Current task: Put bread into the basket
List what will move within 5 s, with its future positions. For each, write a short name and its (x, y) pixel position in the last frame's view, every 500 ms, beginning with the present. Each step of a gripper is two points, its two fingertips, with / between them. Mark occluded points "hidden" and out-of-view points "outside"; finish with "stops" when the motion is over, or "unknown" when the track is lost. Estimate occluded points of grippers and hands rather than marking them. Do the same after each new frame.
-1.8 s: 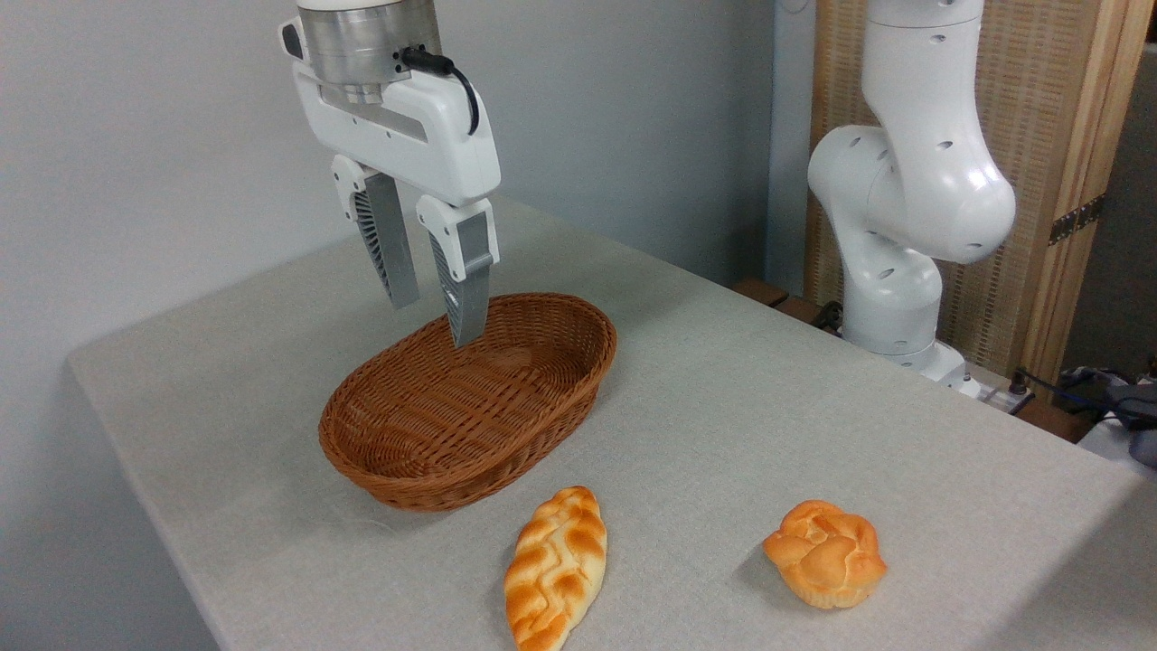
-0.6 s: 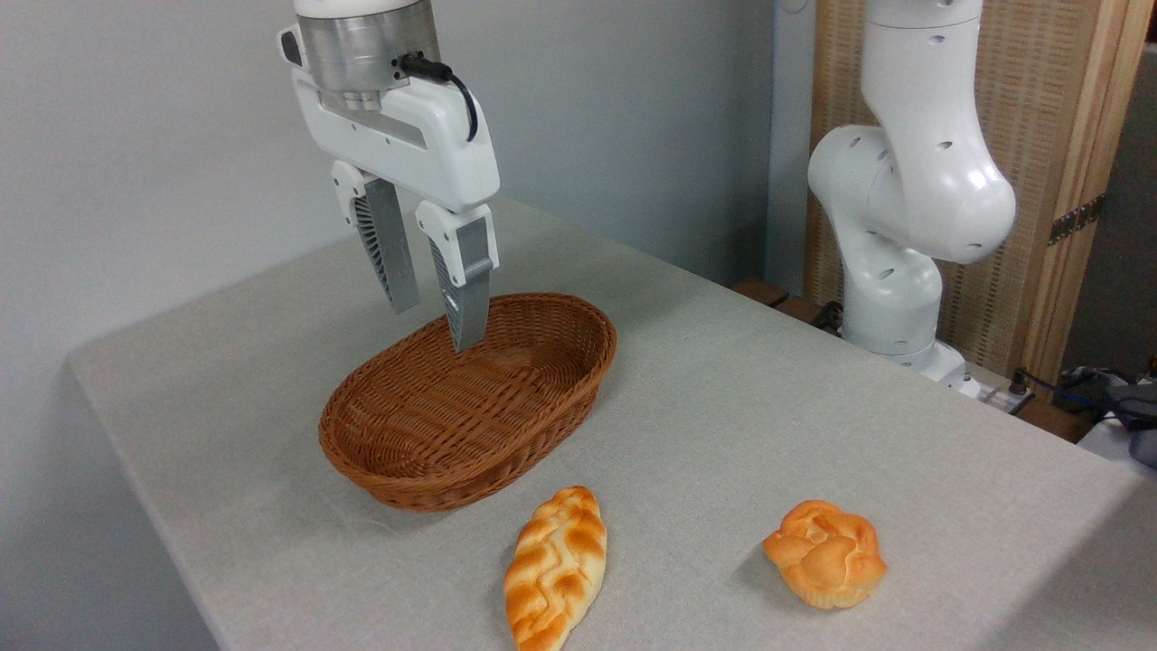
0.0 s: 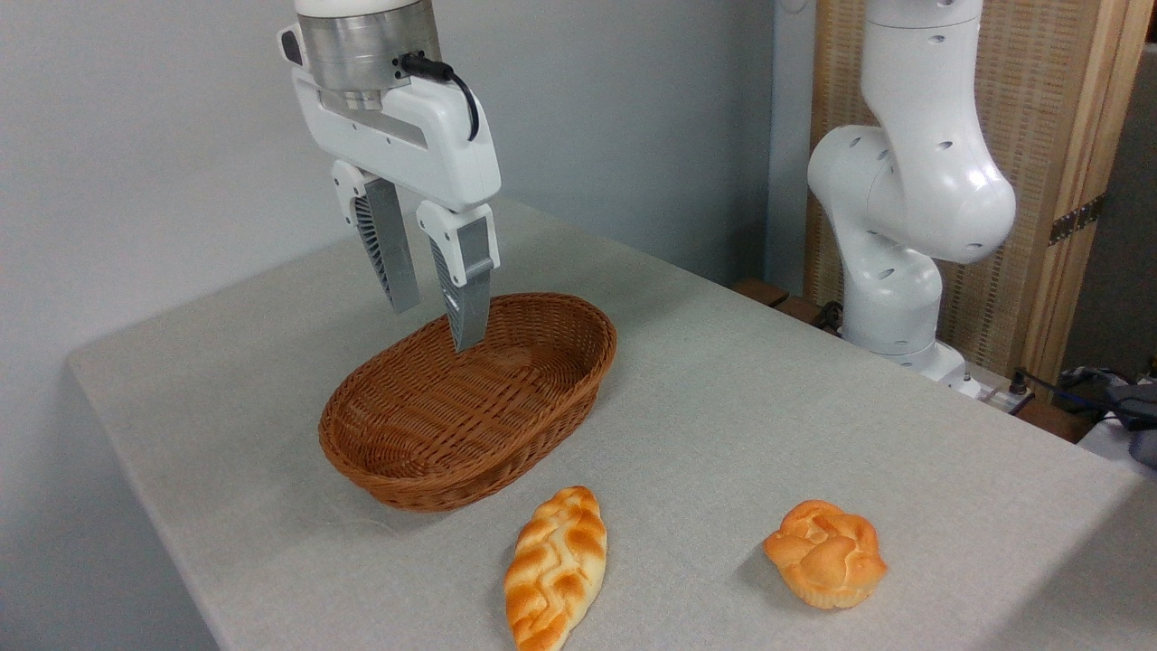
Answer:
long braided bread: (555, 570) (555, 570) (555, 570) (555, 570) (555, 570) (553, 571) (549, 574) (546, 576) (539, 573) (496, 498) (443, 377)
robot gripper: (405, 311)/(465, 351) (412, 344)/(488, 375) (419, 376)/(511, 399) (454, 439)/(552, 453) (487, 505)/(587, 515) (504, 558)/(598, 574) (506, 574)/(598, 593) (506, 572)/(591, 595) (505, 562)/(573, 583) (466, 479)/(525, 504) (416, 358)/(467, 386)

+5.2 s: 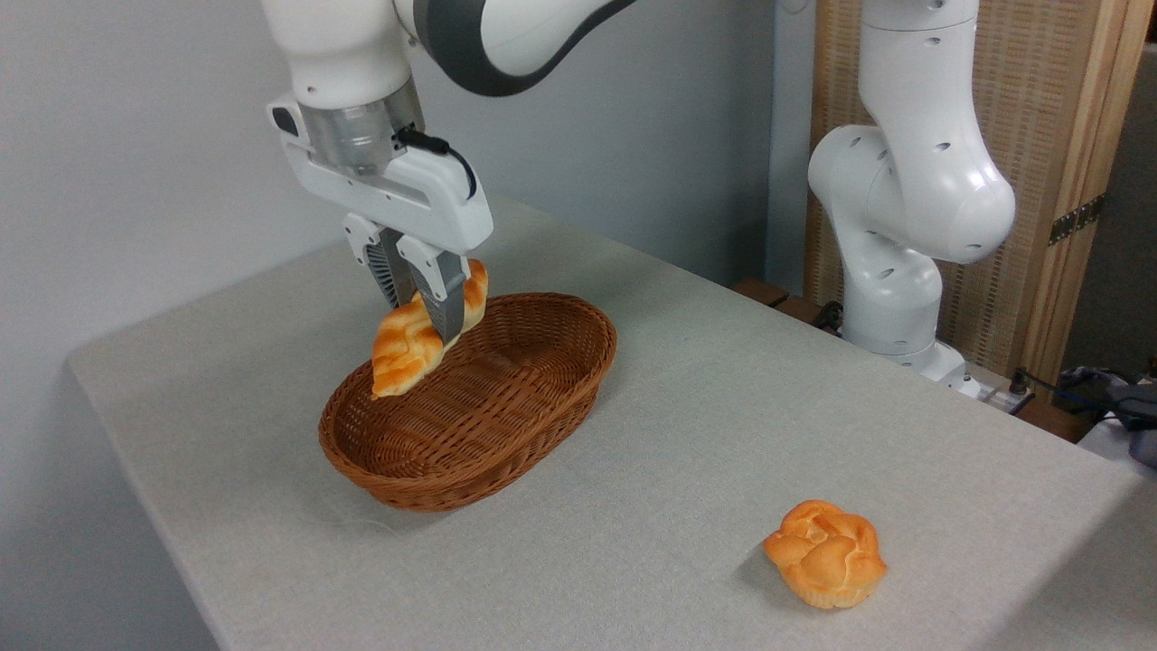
long braided bread: (428, 329) (427, 330) (439, 361) (464, 407) (485, 414) stops
robot gripper: (405, 315)/(448, 342) (404, 317)/(447, 347) (404, 321)/(454, 352) (402, 326)/(463, 357) (403, 328)/(464, 360) (393, 330)/(456, 369) (393, 325)/(455, 368) (403, 314)/(463, 357) (413, 307)/(473, 349) (429, 312)/(487, 351) (429, 313)/(491, 351)

